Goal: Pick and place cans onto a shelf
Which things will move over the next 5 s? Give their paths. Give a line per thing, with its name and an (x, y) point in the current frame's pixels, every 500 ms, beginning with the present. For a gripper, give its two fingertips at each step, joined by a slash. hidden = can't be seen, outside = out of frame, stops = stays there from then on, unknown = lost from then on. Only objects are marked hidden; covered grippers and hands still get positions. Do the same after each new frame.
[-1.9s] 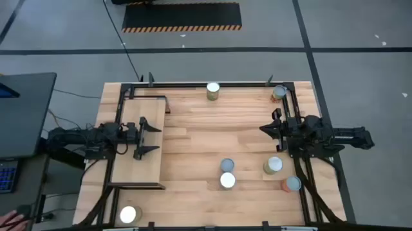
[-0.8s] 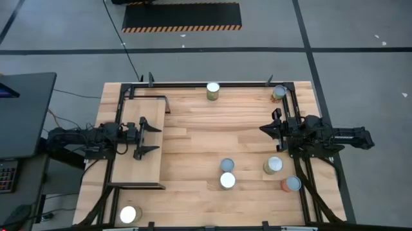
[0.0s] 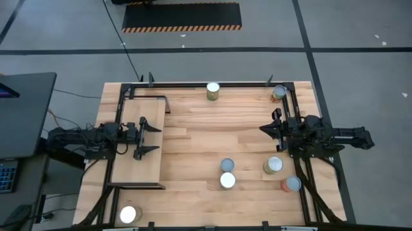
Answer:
robot's left gripper: (162, 132)/(159, 147) (162, 132)/(159, 147) (162, 132)/(159, 147) (160, 129)/(156, 141) (153, 122)/(144, 133) (170, 128)/(158, 141) (164, 190)/(162, 206) (133, 215)/(139, 230) (127, 210)/(135, 227) (119, 208)/(129, 223) (118, 214)/(127, 228)

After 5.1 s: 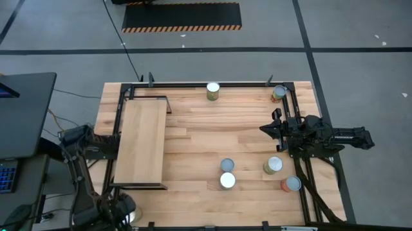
green can: (131, 214) (134, 215) (136, 216) (145, 212) (149, 210) (149, 210) hidden hidden hidden hidden hidden
robot's left gripper: (117, 214)/(126, 229) (116, 213)/(125, 229) (120, 209)/(129, 224) (125, 207)/(134, 222) (139, 200)/(144, 217) (144, 202)/(145, 221) (143, 210)/(141, 227) (146, 203)/(145, 224) (148, 199)/(147, 220) (142, 201)/(141, 222) (131, 209)/(147, 219)

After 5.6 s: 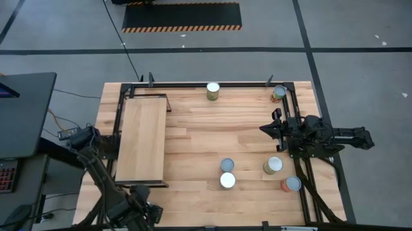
green can: hidden hidden hidden hidden hidden hidden hidden hidden (182, 161) (174, 110) (153, 102)
robot's left gripper: (134, 209)/(152, 214) (136, 209)/(154, 213) (136, 210)/(154, 214) (133, 205)/(151, 209) (139, 204)/(157, 208) (137, 211)/(154, 215) (136, 214)/(152, 219) (141, 223)/outside (164, 170)/(176, 178) (159, 109)/(172, 114) (134, 99)/(144, 102)
robot's right gripper: (259, 128)/(259, 127) (259, 128)/(259, 127) (259, 128)/(259, 127) (259, 128)/(259, 127) (259, 128)/(259, 127) (259, 128)/(259, 127) (260, 128)/(259, 127) (259, 128)/(259, 127) (265, 123)/(265, 123) (268, 111)/(267, 111) (242, 111)/(242, 109)

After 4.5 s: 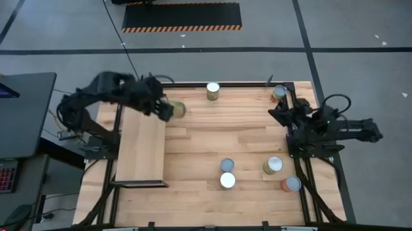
green can: (174, 110) (153, 102) (139, 104) (147, 105) (148, 106) stops
green can: (212, 91) (212, 91) (212, 91) (212, 91) (212, 91) (212, 91) (212, 91) (212, 91) (212, 91) (210, 96) (203, 109)
robot's left gripper: (159, 109)/(172, 114) (134, 99)/(144, 102) (124, 104)/(137, 104) (138, 104)/(151, 104) (139, 104)/(153, 105) (140, 96)/(154, 96) (136, 76)/(147, 82) (143, 79)/(150, 93) (183, 66)/(190, 82) (196, 71)/(203, 85) (192, 79)/(199, 94)
robot's right gripper: (268, 111)/(267, 111) (242, 111)/(242, 109) (227, 110)/(228, 106) (228, 120)/(228, 113) (231, 131)/(229, 120) (230, 132)/(229, 117) (212, 104)/(219, 90) (210, 97)/(218, 86) (210, 90)/(217, 80) (208, 98)/(211, 87) (201, 117)/(202, 105)

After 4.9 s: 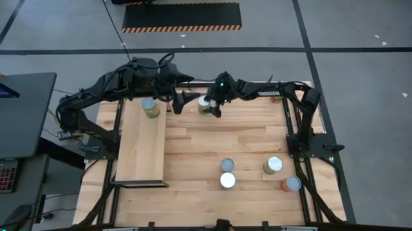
green can: (204, 105) (197, 122) (197, 122) (197, 122) (197, 122) (197, 122) (197, 121) (195, 119) (193, 116) (186, 114) (174, 111)
robot's left gripper: (193, 78)/(200, 93) (175, 89)/(177, 108) (186, 104)/(187, 120) (198, 110)/(198, 122) (199, 112)/(199, 125) (197, 111)/(198, 126) (197, 110)/(199, 124) (197, 108)/(200, 123) (195, 112)/(196, 123) (182, 100)/(184, 113) (170, 91)/(172, 104)
robot's right gripper: (202, 112)/(204, 100) (196, 122)/(197, 107) (227, 96)/(232, 81) (236, 93)/(242, 78) (230, 98)/(236, 84) (230, 97)/(237, 83) (230, 97)/(237, 84) (230, 97)/(237, 83) (230, 97)/(237, 83) (231, 93)/(238, 80) (231, 93)/(239, 80)

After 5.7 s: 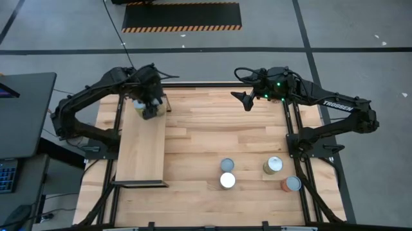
green can: (142, 107) (133, 107) stops
robot's left gripper: (155, 98)/(157, 111) (147, 97)/(150, 110) (152, 96)/(155, 108) (153, 99)/(156, 112) (151, 97)/(154, 111) (149, 98)/(152, 112) (146, 95)/(150, 109) (153, 89)/(157, 104) (181, 104)/(177, 121) (195, 130)/(192, 147) (211, 161)/(210, 179)
robot's right gripper: (231, 93)/(239, 80) (231, 93)/(239, 81) (231, 95)/(239, 83) (231, 96)/(238, 84) (231, 96)/(238, 84) (231, 96)/(238, 84) (231, 96)/(238, 84) (231, 96)/(238, 84) (233, 119)/(238, 107) (244, 147)/(247, 133) (249, 174)/(247, 157)

